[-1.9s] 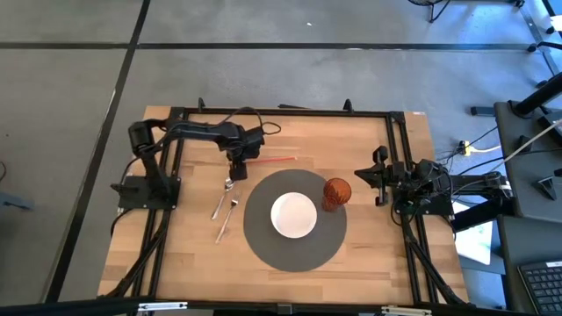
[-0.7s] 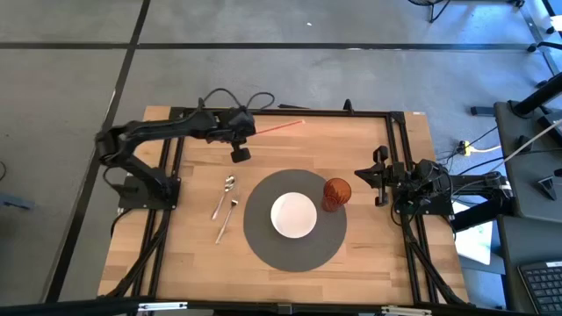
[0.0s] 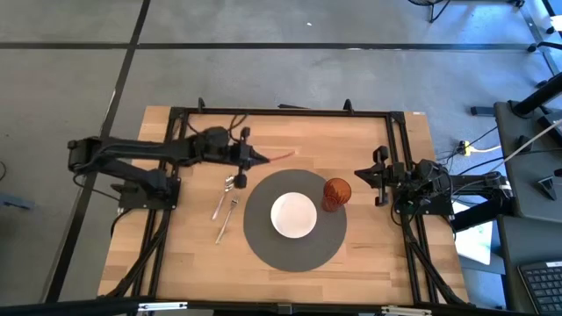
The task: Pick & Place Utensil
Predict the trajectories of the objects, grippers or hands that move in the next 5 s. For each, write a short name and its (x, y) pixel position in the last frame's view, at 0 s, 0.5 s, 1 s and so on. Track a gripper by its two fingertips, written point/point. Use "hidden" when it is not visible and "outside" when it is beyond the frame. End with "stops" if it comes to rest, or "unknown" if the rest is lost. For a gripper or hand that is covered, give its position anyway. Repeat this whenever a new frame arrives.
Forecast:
red straw: (274, 159) (283, 170) (283, 173) (283, 176) (283, 172) (284, 172) (284, 172) (289, 172) (317, 168) (336, 170) (332, 187)
robot's left gripper: (270, 161)/(270, 161) (280, 171)/(280, 171) (280, 173)/(280, 173) (280, 178)/(280, 178) (281, 173)/(281, 173) (280, 174)/(280, 174) (280, 173)/(280, 173) (274, 172)/(274, 174) (246, 160)/(247, 163) (231, 162)/(231, 162) (231, 162)/(231, 162)
robot's right gripper: (354, 174)/(354, 173) (355, 171)/(355, 170) (331, 178)/(330, 169) (313, 183)/(310, 160) (303, 181)/(300, 162) (293, 180)/(290, 165) (292, 173)/(292, 172) (296, 171)/(296, 171) (319, 160)/(319, 160) (343, 155)/(343, 155) (336, 178)/(336, 178)

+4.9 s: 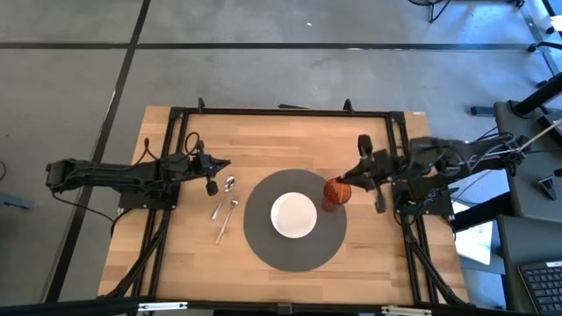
robot's left gripper: (231, 162)/(231, 162) (231, 162)/(231, 162) (231, 162)/(231, 162) (231, 162)/(231, 162) (231, 161)/(231, 161) (231, 160)/(231, 160) (231, 159)/(231, 160) (230, 161)/(231, 161) (230, 161)/(230, 161) (227, 166)/(227, 166) (223, 184)/(223, 184)
robot's right gripper: (337, 178)/(337, 178) (329, 183)/(329, 183) (324, 186)/(324, 186) (324, 189)/(324, 188) (331, 187)/(331, 173) (338, 187)/(337, 171) (343, 181)/(344, 159) (371, 164)/(371, 159) (374, 176)/(374, 175) (365, 181)/(365, 181) (366, 181)/(365, 181)

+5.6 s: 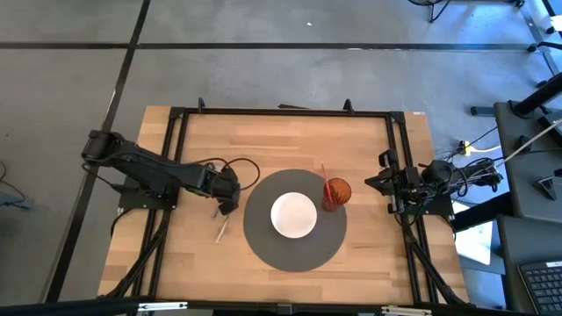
metal spoon: (223, 197) (223, 197) (223, 197) (223, 193) hidden hidden (282, 193) (285, 196) (284, 199) (292, 210) (292, 210)
robot's left gripper: (226, 187)/(229, 191) (221, 191)/(226, 197) (221, 189)/(225, 195) (226, 190)/(226, 191) (240, 179)/(240, 180) (266, 182)/(266, 183) (290, 198)/(290, 198) (288, 197)/(287, 197) (287, 201)/(285, 202) (284, 198)/(280, 199) (248, 187)/(248, 188)

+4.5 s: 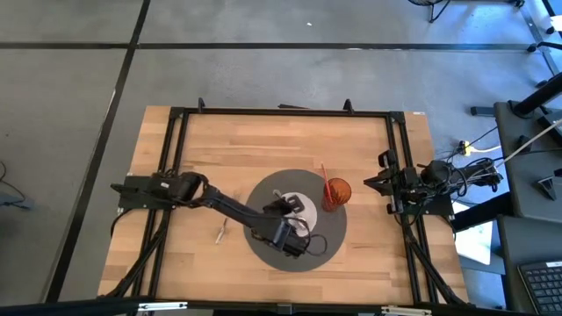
metal fork: (227, 218) (227, 218) (227, 218) (227, 218) (228, 218) (229, 218) (226, 214) (223, 209) hidden (283, 186) (294, 193)
robot's left gripper: (284, 198)/(280, 199) (248, 187)/(248, 188) (235, 196)/(235, 196) (229, 203)/(232, 207) (228, 206)/(233, 213) (231, 205)/(235, 212) (226, 205)/(229, 210) (225, 198)/(226, 198) (249, 189)/(249, 189) (284, 191)/(284, 192) (299, 201)/(298, 201)

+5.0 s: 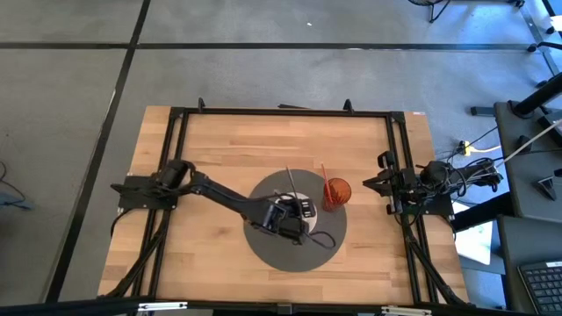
robot's left gripper: (299, 201)/(298, 201) (298, 206)/(297, 206) (300, 206)/(298, 206) (294, 191)/(293, 191) (250, 195)/(250, 195) (218, 180)/(218, 180) (210, 181)/(210, 181) (219, 184)/(219, 184) stops

